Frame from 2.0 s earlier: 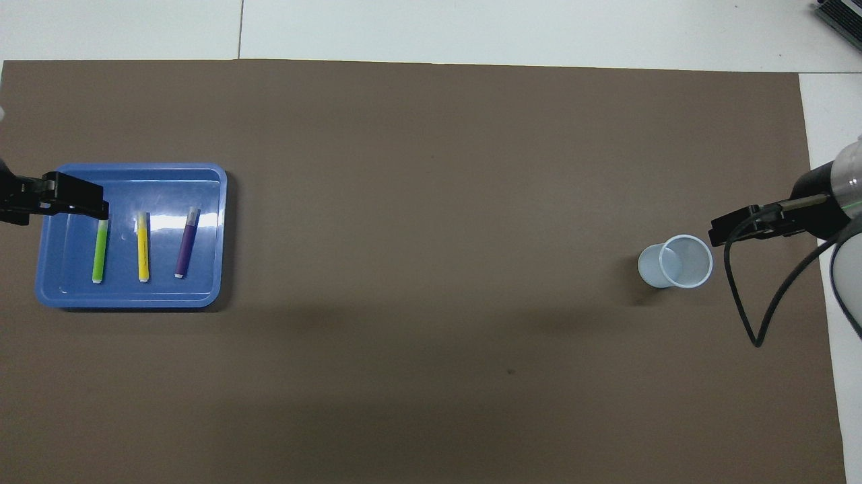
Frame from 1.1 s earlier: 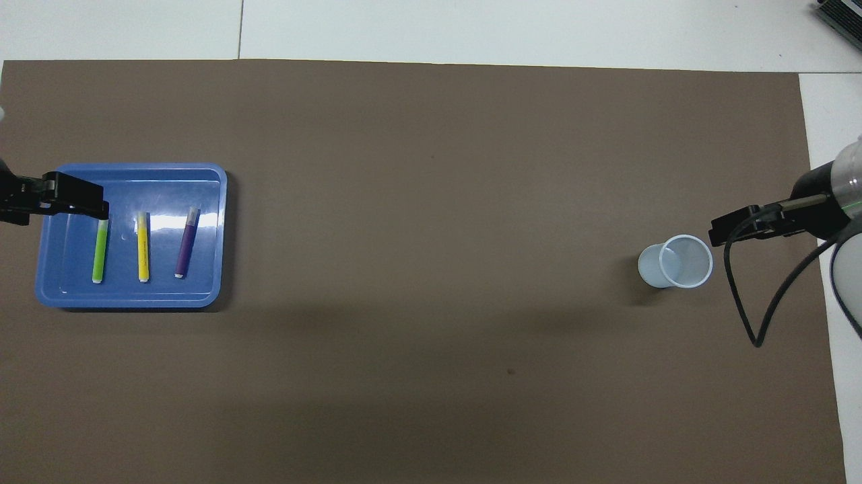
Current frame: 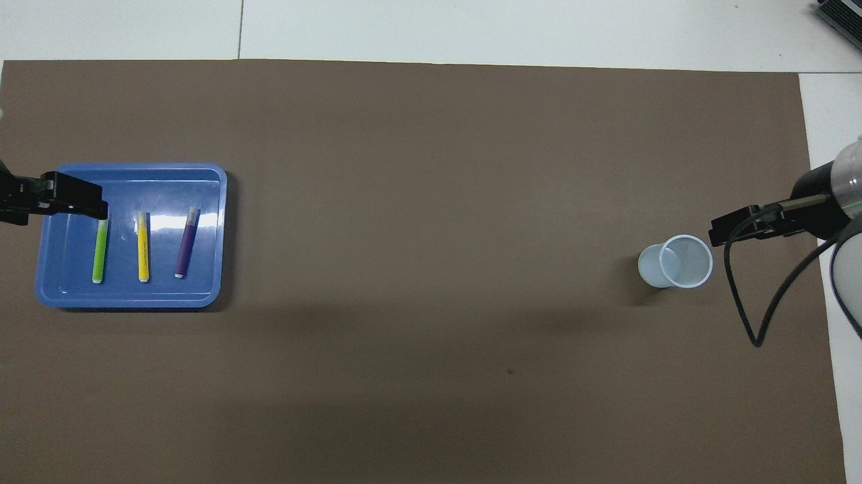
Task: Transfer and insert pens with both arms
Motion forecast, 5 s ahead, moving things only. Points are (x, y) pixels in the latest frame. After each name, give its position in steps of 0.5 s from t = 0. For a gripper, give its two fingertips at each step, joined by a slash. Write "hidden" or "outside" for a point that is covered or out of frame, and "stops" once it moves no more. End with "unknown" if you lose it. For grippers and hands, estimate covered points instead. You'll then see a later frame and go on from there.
robot's left gripper: (112, 213)/(40, 219) (105, 212)/(33, 219) (105, 207)/(32, 218) (105, 206)/(33, 217) (121, 218)/(54, 228) (136, 229)/(76, 238) (157, 232)/(103, 239) (175, 227)/(124, 234) (193, 231)/(148, 237) (208, 240)/(166, 245) (211, 240)/(170, 244)
robot's right gripper: (784, 228)/(716, 238) (784, 228)/(716, 238) (784, 228)/(716, 238) (784, 228)/(716, 238) (784, 228)/(716, 238) (784, 228)/(716, 238) (784, 228)/(716, 238) (784, 228)/(716, 238) (784, 228)/(716, 238) (781, 228)/(714, 238) (766, 228)/(700, 239)

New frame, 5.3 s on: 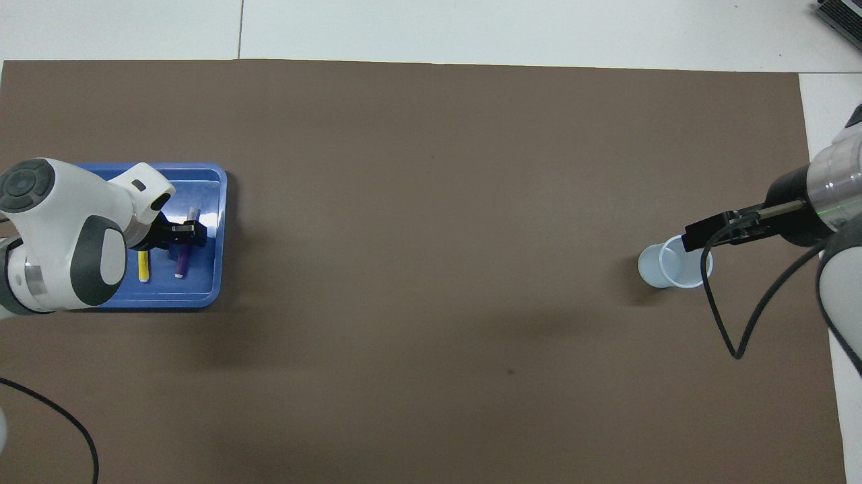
purple pen: (187, 243) (187, 243) (189, 243) (190, 243) (174, 224) (164, 205) (170, 187) (174, 177) (229, 182) (261, 196) (273, 209)
robot's left gripper: (210, 241)/(177, 244) (208, 240)/(183, 242) (203, 239)/(194, 240) (202, 239)/(194, 240) (188, 222)/(179, 224) (177, 198)/(168, 202) (177, 176)/(171, 184) (168, 168)/(165, 179) (230, 176)/(229, 188) (258, 192)/(258, 204) (272, 207)/(272, 219)
robot's right gripper: (754, 231)/(689, 243) (706, 238)/(648, 248) (646, 234)/(593, 245) (569, 249)/(515, 246) (560, 254)/(508, 249) (547, 257)/(496, 250) (516, 259)/(470, 242) (475, 253)/(438, 219) (455, 256)/(420, 220) (424, 252)/(394, 210) (386, 261)/(355, 218)

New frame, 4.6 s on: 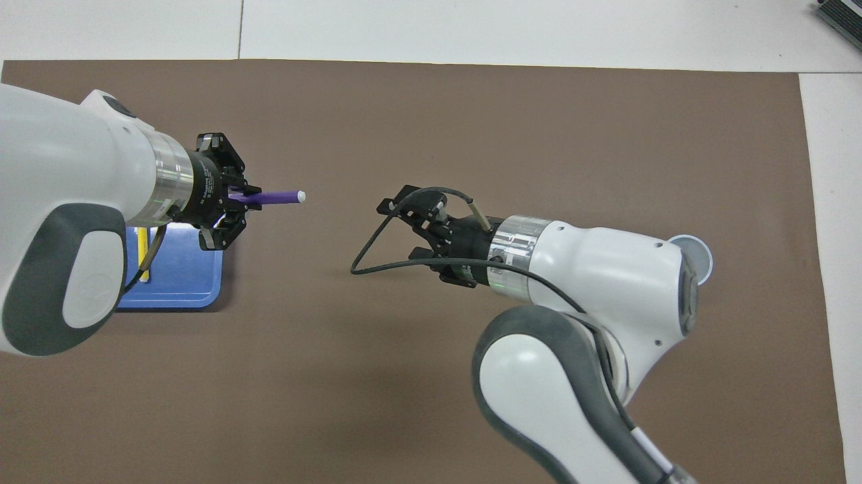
purple pen: (264, 198) (274, 211) (280, 222) (281, 229) (280, 230) (279, 231) (277, 230) (276, 230) (276, 230) (276, 230) (281, 240)
robot's left gripper: (260, 194)/(260, 206) (273, 208)/(273, 220) (274, 218)/(274, 230) (274, 224)/(274, 236) (274, 225)/(274, 237) (273, 225)/(273, 238) (272, 225)/(272, 237) (271, 225)/(272, 238) (271, 225)/(271, 237) (271, 209)/(271, 255) (272, 208)/(267, 262)
robot's right gripper: (416, 253)/(387, 210) (384, 259)/(354, 216) (349, 250)/(317, 205) (327, 248)/(298, 207) (321, 239)/(300, 211) (317, 236)/(301, 213) (312, 231)/(304, 219) stops

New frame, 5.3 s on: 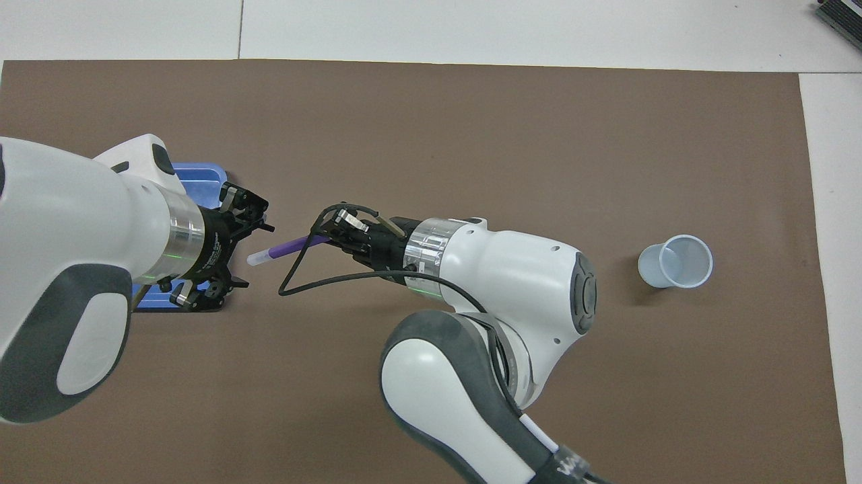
purple pen: (285, 249) (394, 270) (498, 280) hidden hidden hidden hidden hidden hidden hidden hidden
robot's left gripper: (272, 228)/(251, 278) (237, 249)/(198, 286) (162, 267)/(115, 287) (145, 273)/(100, 286) (145, 261)/(103, 272) (146, 250)/(106, 258) (154, 242)/(116, 249) (163, 238)/(127, 244) (166, 238)/(134, 243) stops
robot's right gripper: (328, 236)/(320, 228) (420, 250)/(410, 248) (555, 254)/(545, 258) (656, 220)/(647, 230) (675, 216)/(668, 226) (682, 222)/(676, 232) (686, 219)/(670, 242) (695, 208)/(661, 255) (684, 221)/(644, 261) (684, 221)/(644, 261) (677, 221)/(637, 262)

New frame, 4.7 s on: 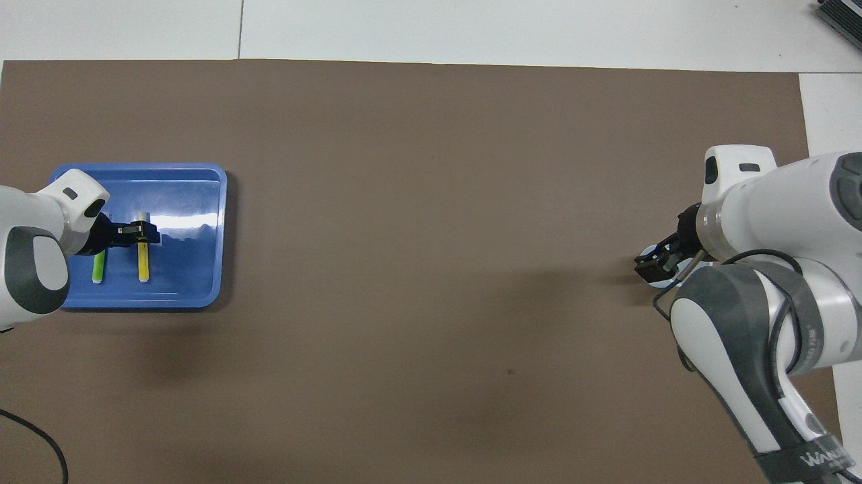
yellow pen: (143, 247) (143, 247) (142, 246) (143, 240) (149, 231) (155, 221) (151, 199) (166, 191) (207, 203) (248, 231) (280, 252)
robot's left gripper: (165, 237)/(138, 242) (163, 236)/(140, 240) (155, 236)/(147, 237) (157, 231)/(149, 232) (157, 220)/(149, 223) (163, 207)/(156, 213) (149, 185)/(145, 194) (160, 178)/(158, 189) (205, 191)/(204, 203) (241, 224)/(240, 236) (267, 246)/(266, 258)
robot's right gripper: (683, 221)/(644, 261) (673, 222)/(634, 262) (666, 226)/(624, 261) (659, 232)/(614, 261) (644, 238)/(597, 259) (618, 249)/(569, 257) (573, 259)/(527, 255) (533, 250)/(489, 235) (485, 254)/(446, 223) (425, 256)/(392, 218) (383, 273)/(354, 226)

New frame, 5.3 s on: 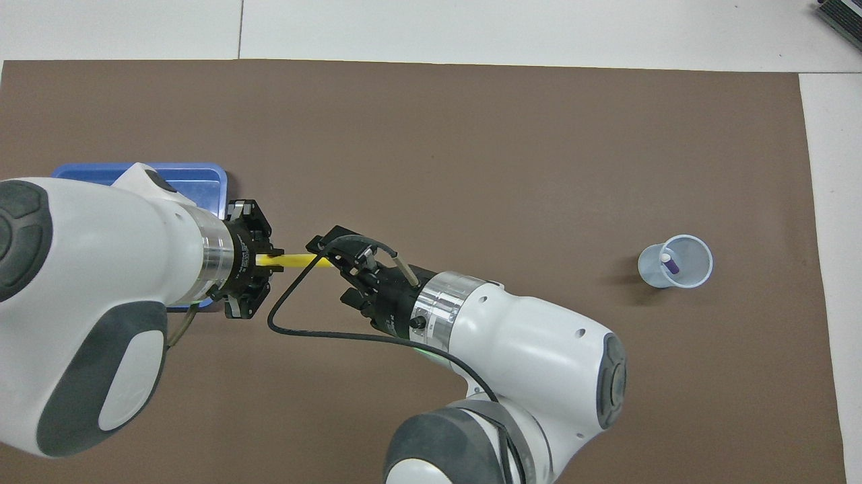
yellow pen: (294, 261) (303, 269) (302, 270) (300, 272) (300, 272) (300, 272) (302, 271) (313, 270) (357, 274) (451, 277) (508, 276)
robot's left gripper: (281, 253)/(281, 265) (291, 260)/(291, 272) (290, 262)/(289, 274) (289, 264)/(288, 275) (288, 264)/(288, 276) (288, 264)/(288, 276) (288, 263)/(288, 276) (287, 250)/(283, 290) (285, 237)/(276, 304) (284, 256)/(252, 314) (244, 268)/(191, 309)
robot's right gripper: (351, 292)/(320, 246) (340, 294)/(311, 253) (334, 286)/(314, 257) (327, 278)/(317, 263) (324, 274)/(317, 264) (324, 274)/(317, 264) (323, 274)/(316, 264) (334, 270)/(326, 261) (382, 267)/(373, 261) (460, 267)/(450, 266) (586, 247)/(577, 253)

